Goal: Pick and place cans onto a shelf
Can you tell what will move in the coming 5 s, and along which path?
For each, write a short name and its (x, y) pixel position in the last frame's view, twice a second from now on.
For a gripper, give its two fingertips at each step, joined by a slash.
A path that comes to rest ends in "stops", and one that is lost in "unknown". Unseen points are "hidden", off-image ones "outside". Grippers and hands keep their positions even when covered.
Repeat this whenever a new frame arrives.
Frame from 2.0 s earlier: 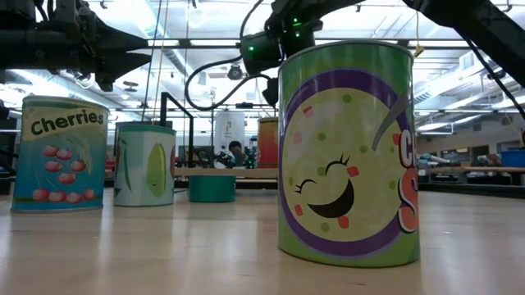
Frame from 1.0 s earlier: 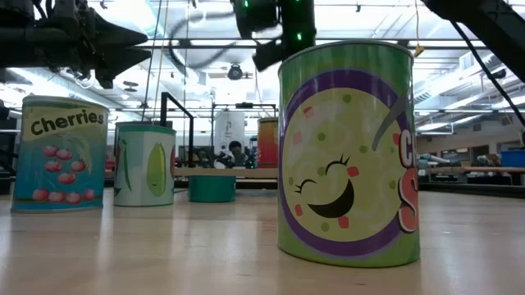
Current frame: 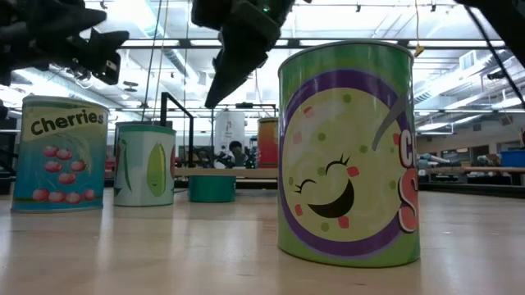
blue cherries can: (61, 154) (61, 154) (61, 154) (85, 155) (143, 156) (201, 156) (250, 158) (270, 158) (276, 157) (280, 157) (281, 157)
white vegetable can: (144, 166) (144, 166) (144, 166) (151, 166) hidden hidden (162, 166) (162, 166) (162, 166) (162, 166) (156, 166)
robot's left gripper: (128, 37)/(106, 19) (113, 87)/(101, 71) (36, 91)/(25, 72) (33, 162)/(16, 156) (104, 205)/(91, 205) (189, 153)/(186, 149) (226, 131)/(230, 127) (231, 128)/(231, 119) (243, 122)/(248, 118) (225, 111)/(227, 105) (224, 142)/(226, 136)
robot's right gripper: (211, 94)/(207, 104) (235, 98)/(226, 100) (241, 104)/(230, 103) (250, 109)/(235, 105) (270, 99)/(245, 97) (285, 101)/(260, 103) (310, 117)/(275, 108) (296, 128)/(273, 115) (315, 123)/(289, 116) (329, 120)/(302, 117) (317, 110)/(292, 110)

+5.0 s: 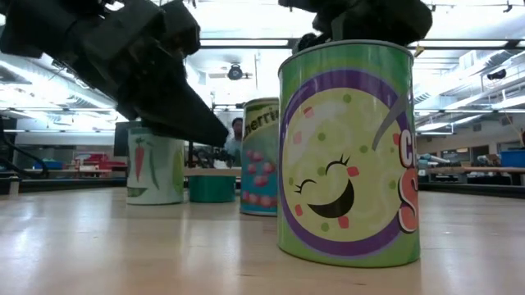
blue cherries can: (281, 157) (281, 157) (281, 157) (283, 157) (286, 157) (286, 157) (286, 157) (286, 157) (286, 157) (287, 143) (289, 121)
robot's left gripper: (224, 142)/(226, 136) (232, 138)/(233, 131) (229, 137)/(229, 127) (244, 133)/(248, 125) (244, 135)/(249, 129) (223, 101)/(224, 92) (214, 86)/(212, 74) (214, 85)/(212, 72) (213, 86)/(211, 73) (215, 86)/(214, 73) (227, 63)/(225, 49)
robot's right gripper: (317, 110)/(292, 110) (291, 70)/(281, 85) (324, 116)/(299, 111) (311, 127)/(292, 119) (330, 113)/(308, 107) (328, 98)/(306, 95) (308, 67)/(280, 78) (280, 81)/(264, 92) (286, 118)/(269, 122) (285, 132)/(269, 133) (290, 49)/(278, 55)

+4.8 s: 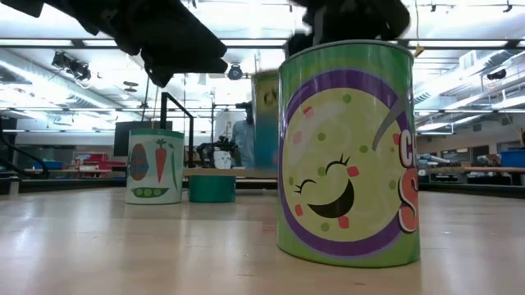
robot's left gripper: (225, 66)/(223, 50) (235, 47)/(234, 37) (205, 39)/(204, 34) (193, 42)/(193, 37) (191, 45)/(190, 40) stops
robot's right gripper: (289, 98)/(272, 102) (292, 20)/(290, 29) (296, 71)/(297, 76) (290, 103)/(291, 106) (292, 119)/(292, 122) (296, 127)/(295, 130) (296, 125)/(295, 128) (283, 110)/(285, 112) (276, 124)/(282, 125) (282, 128)/(288, 127) (276, 124)/(282, 123)

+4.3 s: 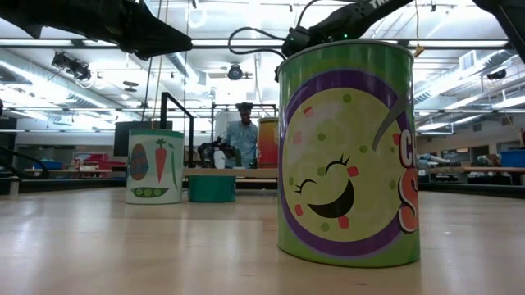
white vegetable can: (155, 166) (155, 166) (155, 166) (155, 166) (155, 166) (155, 166) (156, 166) (158, 166) (160, 166) (172, 166) (185, 166)
robot's left gripper: (191, 45)/(190, 41) (191, 45)/(190, 40) (191, 45)/(190, 41) (198, 65)/(200, 60) (206, 79)/(209, 75) (186, 88)/(185, 83) (147, 84)/(137, 74) (111, 149)/(96, 140) (145, 165)/(140, 163) (171, 157)/(167, 154) (187, 159)/(185, 155)
robot's right gripper: (281, 127)/(286, 127) (283, 127)/(288, 127) (265, 113)/(269, 113) (267, 104)/(270, 104) (257, 102)/(260, 105) (249, 74)/(249, 79) (242, 41)/(244, 58) (300, 64)/(293, 70) (310, 74)/(302, 78) (310, 81)/(303, 85) (291, 80)/(287, 86)

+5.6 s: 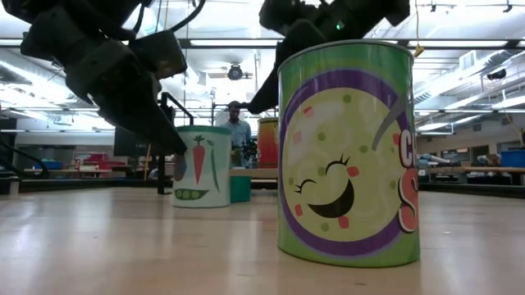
white vegetable can: (202, 166) (211, 166) (205, 158) (209, 162) (211, 164) (215, 163) (221, 162) (233, 158) (249, 153) (256, 80) (252, 85)
robot's left gripper: (192, 157)/(183, 151) (203, 142)/(190, 133) (206, 138)/(190, 124) (208, 151)/(187, 140) (214, 162)/(194, 151) (209, 163)/(187, 151) (216, 156)/(204, 144) (218, 154)/(208, 145) (216, 151)/(203, 139) (212, 105)/(199, 86) (209, 108)/(196, 91)
robot's right gripper: (250, 111)/(253, 112) (245, 142)/(249, 137) (237, 131)/(240, 132) (242, 137)/(244, 136) (249, 143)/(250, 139) (260, 113)/(257, 119) (252, 165)/(250, 162) (221, 138)/(226, 143) (234, 140)/(235, 144) (259, 59)/(261, 71) (245, 69)/(252, 74)

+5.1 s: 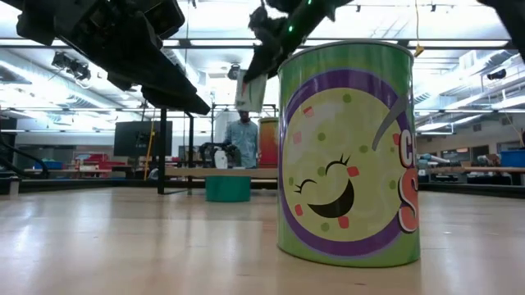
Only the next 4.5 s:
white vegetable can: (251, 91) (265, 125) hidden hidden hidden hidden hidden hidden hidden hidden
robot's left gripper: (208, 110)/(194, 93) (204, 116)/(191, 101) (205, 116)/(193, 101) (206, 116)/(194, 101) (206, 115)/(193, 101) (206, 115)/(193, 101) (206, 116)/(193, 101) (206, 116)/(193, 101) (206, 116)/(193, 101) (212, 110)/(216, 105)
robot's right gripper: (244, 79)/(251, 83) (256, 116)/(264, 119) (264, 131)/(273, 134) (263, 130)/(271, 134) (264, 131)/(272, 135) (266, 131)/(274, 136) (268, 132)/(276, 137) (271, 132)/(278, 138) (271, 128)/(279, 135) (268, 115)/(276, 120)

